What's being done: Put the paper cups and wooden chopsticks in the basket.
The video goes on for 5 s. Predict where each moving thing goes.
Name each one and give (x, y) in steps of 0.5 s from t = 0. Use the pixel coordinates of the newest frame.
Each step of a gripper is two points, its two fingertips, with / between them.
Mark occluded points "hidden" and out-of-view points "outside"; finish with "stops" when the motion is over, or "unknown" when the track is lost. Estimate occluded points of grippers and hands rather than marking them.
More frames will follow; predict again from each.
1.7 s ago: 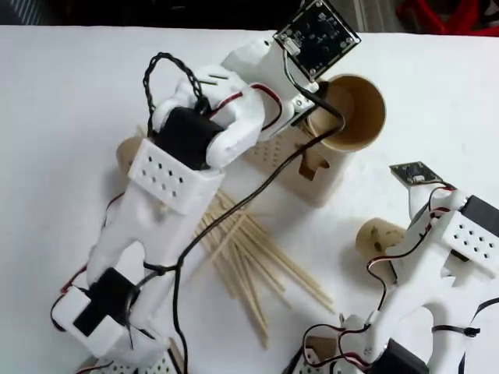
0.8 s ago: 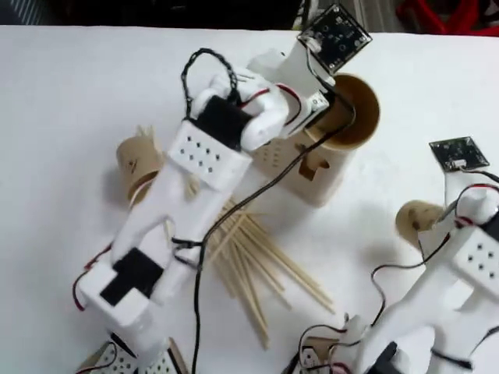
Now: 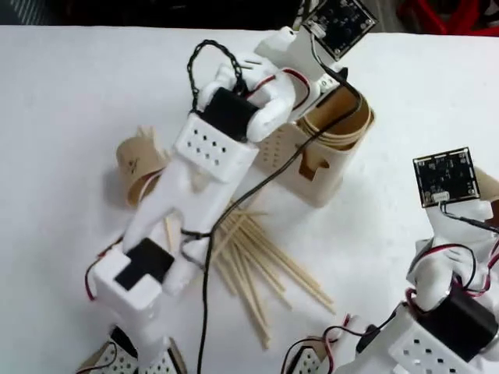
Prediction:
brown paper cup: (490, 196) (468, 155) (447, 115) (413, 79) (377, 82) (362, 93) (351, 101) (340, 109) (336, 112) stops
left gripper: (321, 81)/(345, 72) (222, 82)/(250, 76) (124, 82)/(155, 81) (72, 110)/(105, 110) (72, 139)/(104, 135) (79, 154)/(111, 149) (87, 164)/(119, 157) (94, 174)/(128, 166) (104, 177)/(133, 170) (115, 176)/(137, 169) (123, 171)/(139, 166)
right gripper: (485, 221)/(493, 215) (468, 183)/(476, 176) (451, 144)/(459, 136) (416, 101)/(424, 93) (380, 98)/(390, 91) (372, 102)/(386, 94) (370, 102)/(393, 92) (369, 103)/(400, 90) (376, 128)/(409, 116) (389, 170)/(420, 162) (397, 206)/(425, 202)

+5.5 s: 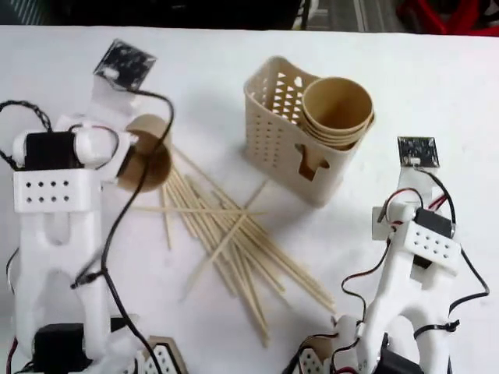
brown paper cup: (145, 153) (194, 125) (266, 101) (315, 118) (326, 113) (335, 101) (339, 101) (338, 106) stops
left gripper: (125, 148)/(135, 148) (168, 125)/(176, 126) (225, 117)/(233, 118) (287, 125)/(296, 126) (303, 102)/(313, 100) (317, 73)/(333, 66) (318, 65)/(341, 56) (276, 74)/(302, 68) (211, 105)/(237, 103) (146, 150)/(172, 151) (82, 195)/(108, 199)
right gripper: (386, 218)/(409, 218) (377, 230)/(398, 230) (373, 233)/(392, 233) (373, 233)/(392, 233) (373, 233)/(392, 233) (370, 234)/(390, 234) (368, 235)/(387, 235) (367, 235)/(387, 235) (368, 232)/(388, 227) (371, 227)/(390, 214) (373, 222)/(391, 201)

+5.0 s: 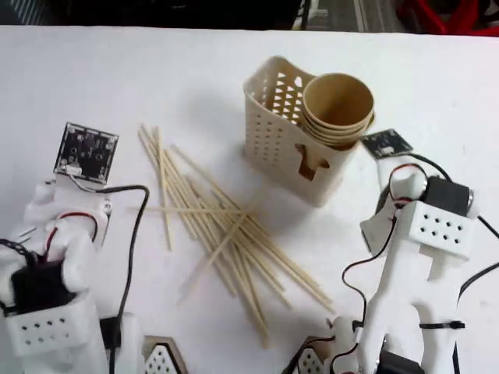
wooden chopstick: (198, 210) (198, 210) (198, 210) (198, 210) (198, 210) (194, 228) (186, 206) (185, 110) (216, 62) (271, 45) (276, 52)
wooden chopstick: (225, 241) (225, 241) (225, 241) (225, 241) (225, 241) (225, 233) (223, 214) (210, 129) (230, 80) (272, 56) (277, 63)
left gripper: (82, 195)/(108, 199) (92, 220)/(115, 221) (75, 230)/(96, 227) stops
right gripper: (373, 222)/(391, 201) (301, 240)/(317, 212) (240, 243)/(252, 213) (219, 243)/(229, 213) (214, 245)/(223, 215) (216, 236)/(218, 226) (212, 217)/(216, 208) (216, 146)/(222, 140) (235, 85)/(244, 82) (264, 30)/(276, 30) (269, 39)/(280, 38)

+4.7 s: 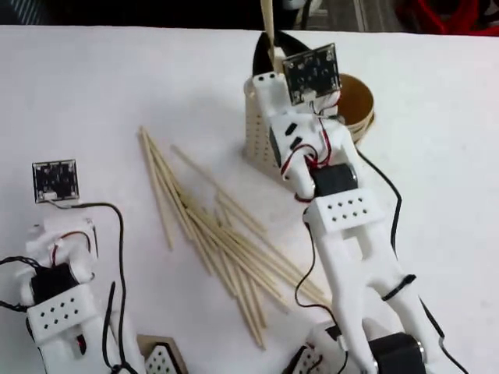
wooden chopstick: (271, 47) (278, 56) (262, 79) (268, 99) (274, 118) stops
wooden chopstick: (273, 58) (280, 66) (274, 105) (276, 113) (278, 120) stops
right gripper: (264, 32)/(277, 31) (273, 44)/(282, 42) (272, 52)/(301, 44) (265, 99)/(290, 89) (257, 146)/(279, 134) (239, 180)/(258, 166) (221, 203)/(239, 187) (218, 209)/(234, 193) (223, 204)/(231, 195) (218, 198)/(228, 188) (217, 198)/(231, 185)

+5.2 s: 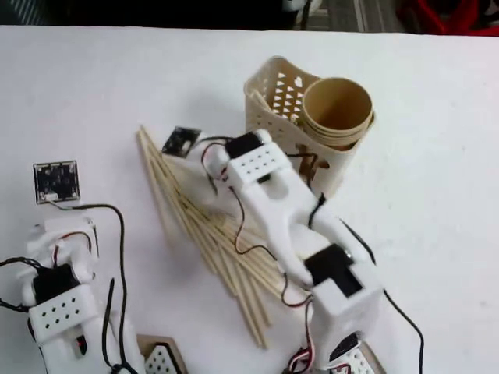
wooden chopstick: (218, 191) (218, 193) (218, 193) (220, 192) (223, 187) (225, 175) (228, 97) hidden (284, 56) (281, 87) (274, 99)
left gripper: (73, 233)/(93, 229) (73, 233)/(93, 229) (73, 233)/(93, 229) (73, 233)/(93, 229) (73, 233)/(93, 229) (73, 233)/(93, 229) (73, 233)/(93, 229) (73, 233)/(93, 229) (73, 233)/(93, 229) (76, 223)/(99, 220) (85, 199)/(114, 199)
right gripper: (218, 199)/(233, 185) (210, 213)/(228, 195) (208, 214)/(226, 196) (214, 203)/(225, 192) (217, 190)/(223, 183) (215, 175)/(221, 168) (209, 87)/(218, 81) (267, 2)/(278, 0) (288, 3)/(306, 1) (296, 32)/(323, 28) (311, 96)/(330, 93)

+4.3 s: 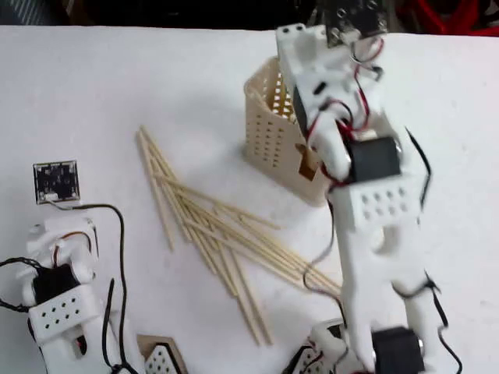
wooden chopstick: (283, 83) (277, 94) (270, 106) (267, 113) stops
wooden chopstick: (157, 189) (157, 189) (157, 189) (155, 189) (150, 190) (145, 191) (142, 192) (136, 195) (137, 195) (141, 195) (155, 170)
left gripper: (73, 233)/(93, 229) (81, 209)/(108, 207) (90, 184)/(123, 186) (101, 170)/(134, 173) (114, 170)/(139, 172) (128, 169)/(144, 170) (136, 169)/(147, 170) (128, 179)/(150, 181) (134, 181)/(147, 182) (139, 173)/(149, 175) (154, 141)/(164, 142)
right gripper: (290, 6)/(320, 2) (305, 70)/(327, 67) (320, 134)/(334, 133) (330, 173)/(339, 172) (331, 173)/(341, 172) (333, 173)/(342, 172) (334, 173)/(343, 172) (334, 173)/(343, 172) (334, 173)/(343, 172) (334, 173)/(343, 172) (339, 172)/(348, 172)

